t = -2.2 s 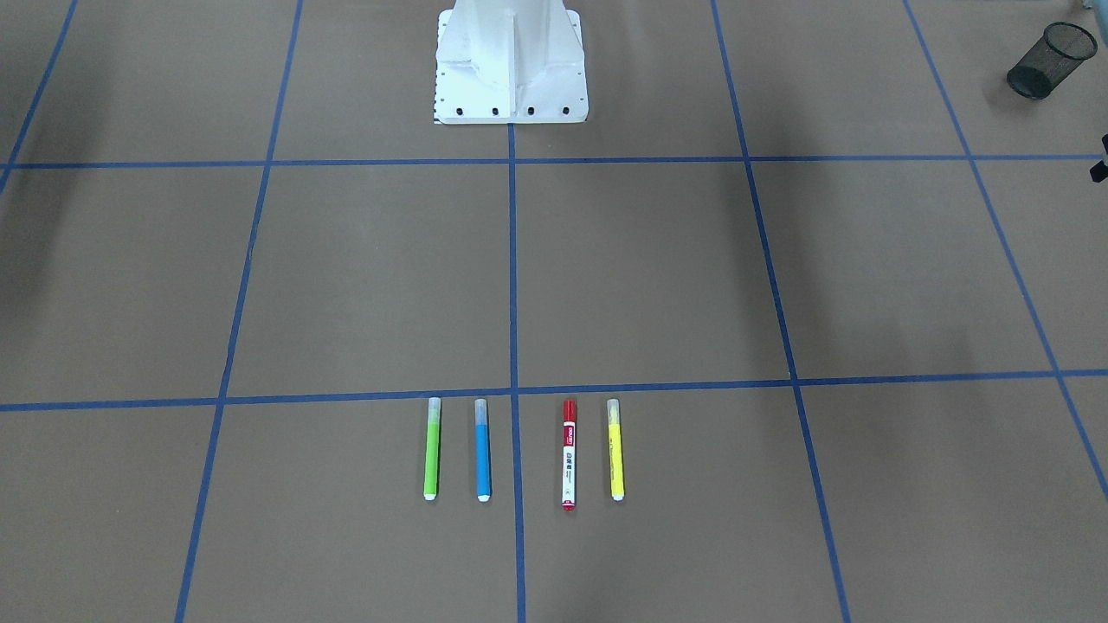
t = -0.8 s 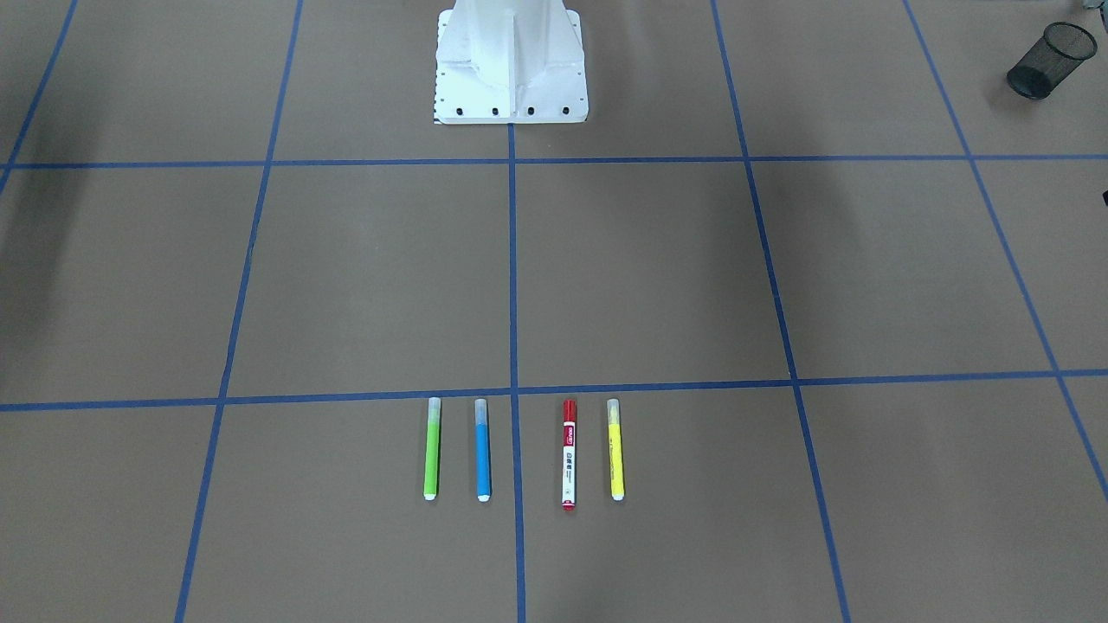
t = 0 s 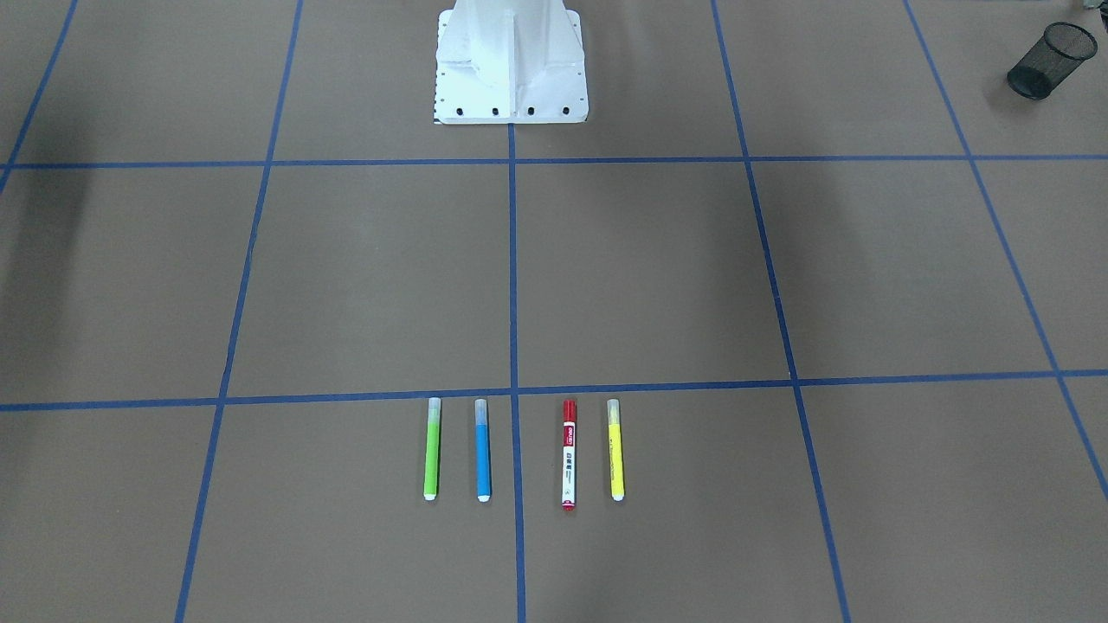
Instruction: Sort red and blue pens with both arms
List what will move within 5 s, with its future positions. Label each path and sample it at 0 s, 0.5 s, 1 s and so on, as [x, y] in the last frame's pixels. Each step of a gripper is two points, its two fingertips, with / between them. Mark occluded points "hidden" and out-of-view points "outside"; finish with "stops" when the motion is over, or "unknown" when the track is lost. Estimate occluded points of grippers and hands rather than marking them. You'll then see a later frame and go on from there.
robot's left gripper: outside outside/[1049, 269] [961, 325]/[891, 295] [810, 335]/[736, 311] [702, 381]/[628, 362] [622, 404]/[552, 396] [589, 422]/[527, 415] [567, 419]/[537, 416] [568, 421]/[541, 418] stops

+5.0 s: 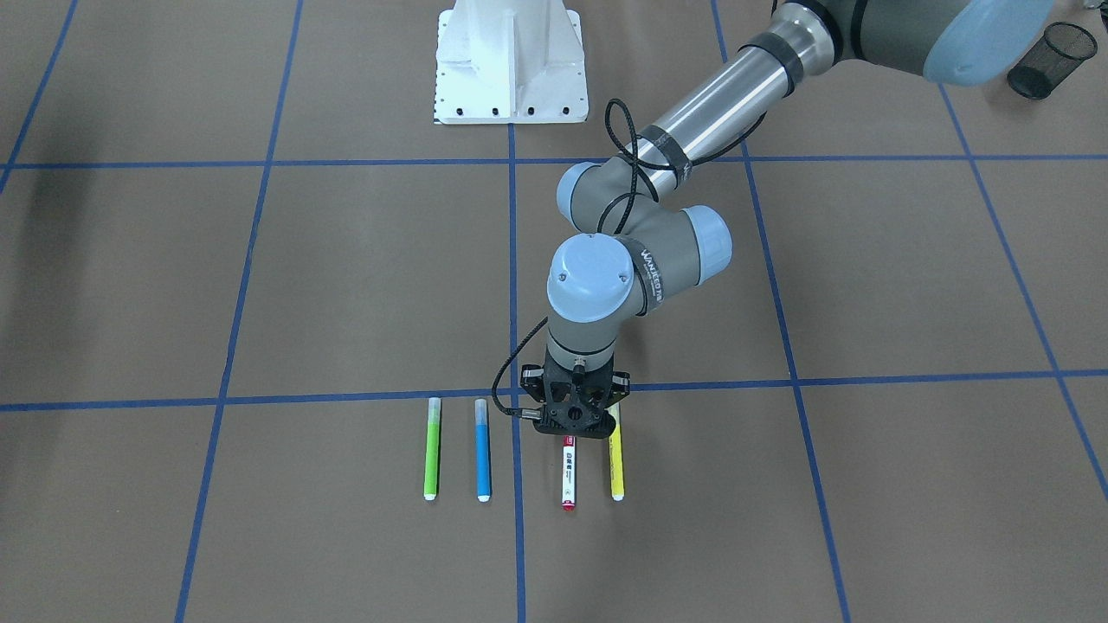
red marker pen: [568, 455] [562, 454] [557, 452] [596, 417] [683, 345] [769, 273] hidden hidden hidden hidden [1066, 5]
robot's left gripper: [576, 423]/[550, 421] [571, 423]/[554, 421] [564, 421]/[552, 420] [562, 396]/[548, 394] [644, 298]/[630, 296] [757, 230]/[743, 227] [906, 159]/[891, 155] [1068, 87]/[1053, 85] outside [1081, 19]/[1077, 20] [1018, 1]/[1018, 2]

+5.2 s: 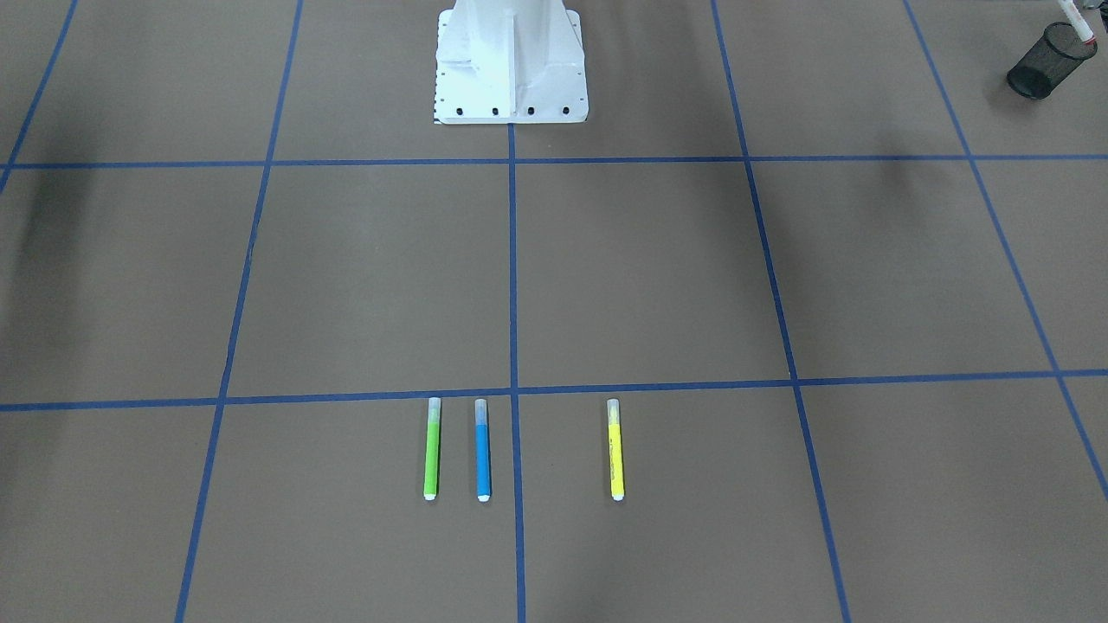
red marker pen: [1066, 5] [1060, 10] [1055, 8] [1063, 5] [1081, 3] [1075, 3] [1068, 3] [1061, 4] [1066, 6] [1064, 18] [1058, 36]
robot's left gripper: outside [1023, 10]/[1025, 12] [1004, 7]/[1007, 10] outside outside outside outside/[1034, 2] [1018, 3]/[1021, 7] [1024, 8]/[1028, 13] [1025, 6]/[1033, 16] outside/[1066, 11]

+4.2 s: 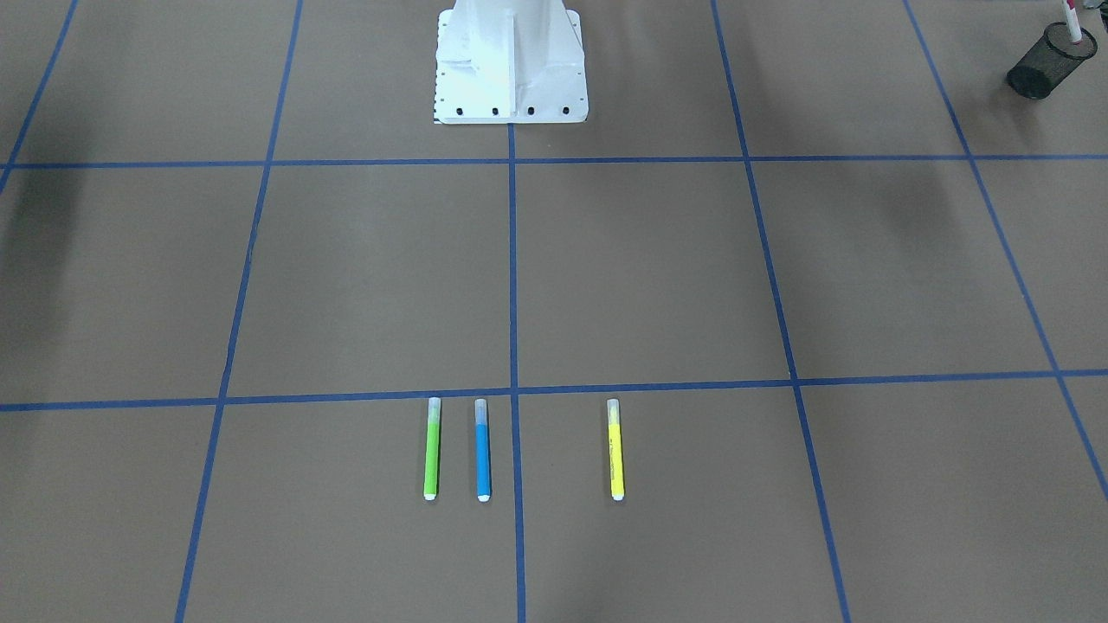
red marker pen: [1068, 7] [1062, 25] [1056, 43] [1053, 52] stops
robot's left gripper: [1026, 9]/[1029, 14] [1027, 0]/[1041, 17] outside/[1084, 2] outside outside outside outside outside outside outside outside
robot's right gripper: outside outside outside outside outside outside [115, 358]/[35, 375] [370, 380]/[293, 383] [543, 395]/[469, 392] [537, 404]/[465, 408] [505, 407]/[436, 413]

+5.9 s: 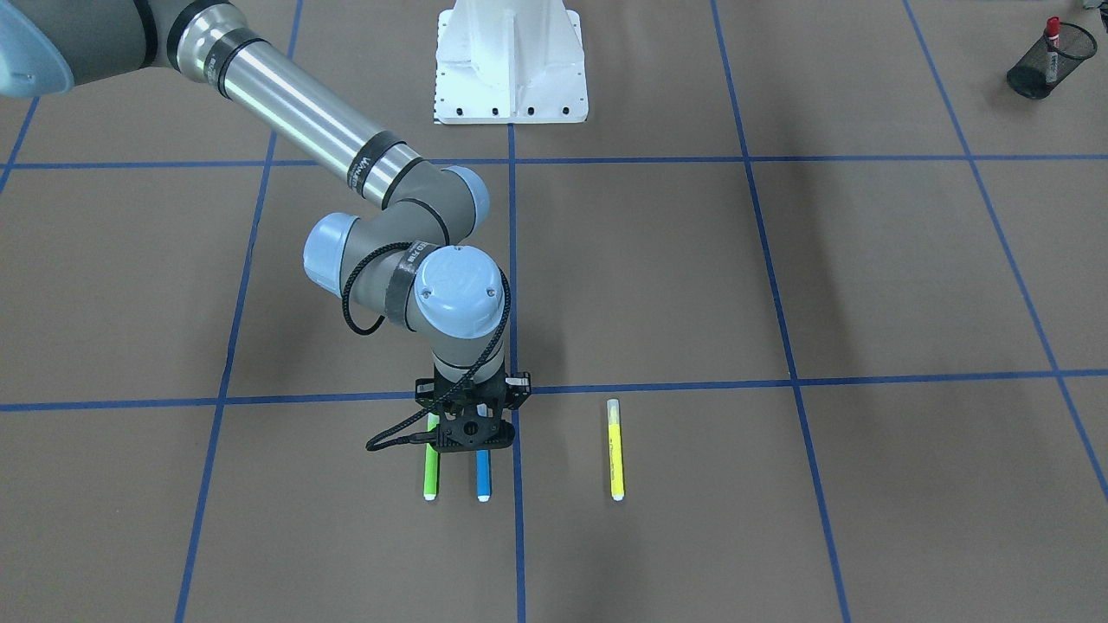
blue marker pen: [483, 450] [483, 450] [483, 450] [483, 450] [476, 431] [400, 388] [307, 338] [150, 295] [10, 260] hidden hidden
robot's right gripper: [484, 427]/[447, 429] [485, 419]/[461, 421] [479, 421]/[462, 422] [475, 421]/[463, 422] [474, 399]/[461, 401] [404, 353]/[391, 355] [295, 298]/[280, 301] [132, 255]/[116, 260] outside outside outside

